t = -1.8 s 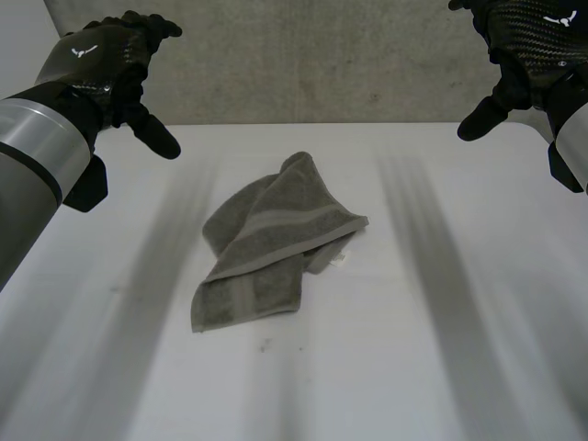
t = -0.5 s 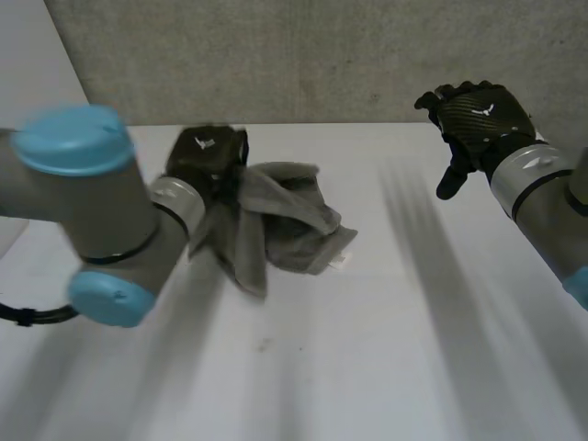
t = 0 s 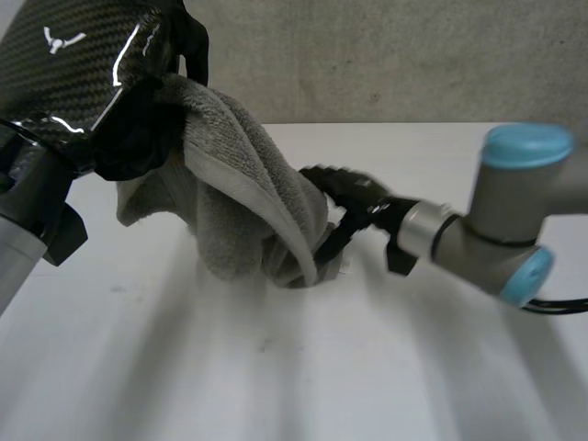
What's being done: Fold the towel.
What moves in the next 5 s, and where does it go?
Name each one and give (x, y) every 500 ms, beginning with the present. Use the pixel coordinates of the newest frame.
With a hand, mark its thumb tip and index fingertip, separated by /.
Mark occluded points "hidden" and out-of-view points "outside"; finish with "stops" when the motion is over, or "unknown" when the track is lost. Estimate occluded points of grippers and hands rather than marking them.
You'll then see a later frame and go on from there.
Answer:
gray towel: (233, 188) (202, 190) (207, 187) (211, 185) (274, 52) (304, 276) (309, 280) (312, 282) (312, 275) (330, 264) (343, 258)
left hand: (173, 124)/(198, 91) (134, 78)/(158, 41) (144, 74)/(169, 40) (154, 71)/(179, 39) (153, 23)/(164, 3) (194, 257)/(207, 228) (238, 301)/(256, 234) (278, 338)/(300, 242) (292, 337)/(310, 251) (261, 293)/(268, 225) (236, 267)/(236, 211)
right hand: (318, 259)/(300, 180) (393, 87)/(381, 70) (336, 168)/(324, 148) (278, 249)/(267, 227) (445, 7)/(432, 0) (360, 294)/(338, 266) (392, 282)/(363, 242) (411, 273)/(378, 229) (389, 268)/(368, 247) (419, 237)/(400, 216) (442, 216)/(424, 196)

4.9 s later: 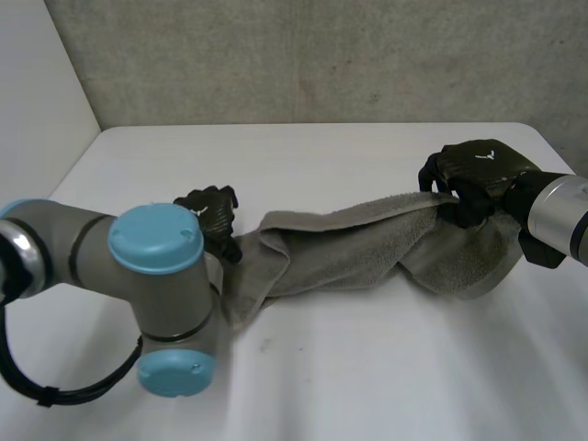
gray towel: (345, 255) (335, 268) (330, 272) (346, 247) (347, 145) (344, 79) (325, 155) (305, 231) (304, 246) (327, 238) (365, 244)
left hand: (237, 257)/(235, 204) (233, 304)/(241, 239) (227, 323)/(241, 255) (211, 234)/(218, 199) (186, 129)/(188, 96) (170, 69)/(171, 34) (188, 189)/(203, 135) (207, 309)/(235, 235) (206, 309)/(230, 250) (179, 241)/(198, 203) (162, 196)/(182, 168)
right hand: (443, 212)/(425, 192) (439, 232)/(420, 213) (438, 242)/(418, 226) (451, 219)/(434, 201) (471, 127)/(456, 98) (481, 73)/(468, 35) (457, 170)/(439, 138) (432, 267)/(410, 241) (430, 279)/(408, 255) (465, 224)/(442, 202) (494, 170)/(472, 155)

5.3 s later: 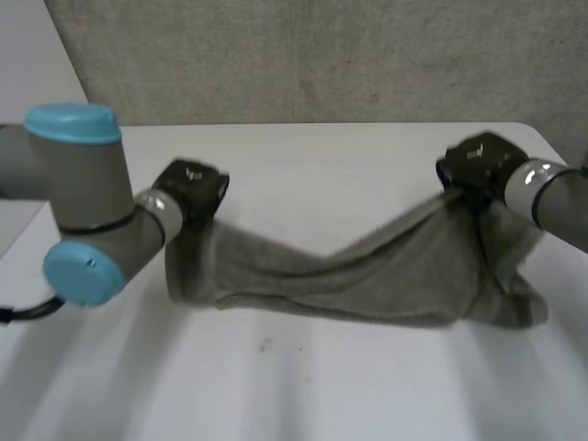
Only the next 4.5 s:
gray towel: (377, 270) (330, 140) (313, 242) (313, 242) (317, 241) (310, 211) (302, 181) (293, 173) (307, 175) (301, 44)
left hand: (202, 226)/(219, 204) outside (188, 288)/(202, 261) (188, 297)/(210, 252) (175, 268)/(189, 238) (135, 203)/(151, 171) (95, 137)/(113, 104) (70, 91)/(89, 56) (136, 186)/(151, 163) outside
right hand: (463, 197)/(447, 187) (495, 103)/(480, 81) (440, 298)/(420, 278) (445, 294)/(426, 274) (453, 307)/(424, 258) (505, 227)/(485, 187) (557, 146)/(545, 116) outside (527, 151)/(505, 135) outside

